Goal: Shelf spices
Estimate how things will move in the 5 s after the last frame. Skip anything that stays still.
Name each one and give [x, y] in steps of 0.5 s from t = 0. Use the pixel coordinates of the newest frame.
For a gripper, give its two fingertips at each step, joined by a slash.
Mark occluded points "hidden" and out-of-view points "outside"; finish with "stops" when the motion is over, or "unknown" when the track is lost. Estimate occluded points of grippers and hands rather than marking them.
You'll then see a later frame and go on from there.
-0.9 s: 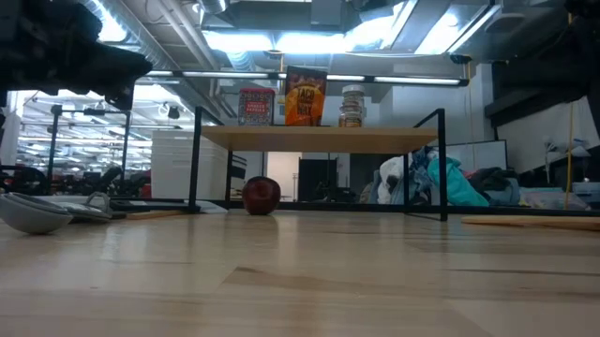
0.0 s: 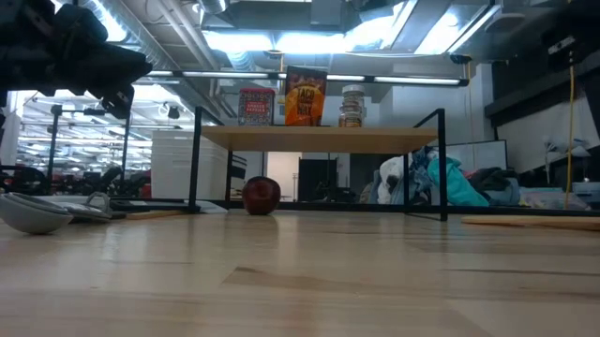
robot's right gripper: [567, 8]/[552, 19] outside outside outside outside outside [531, 16]/[516, 26] [489, 60]/[481, 67] [494, 74]/[487, 80] [480, 93]/[476, 99] [480, 94]/[476, 100]

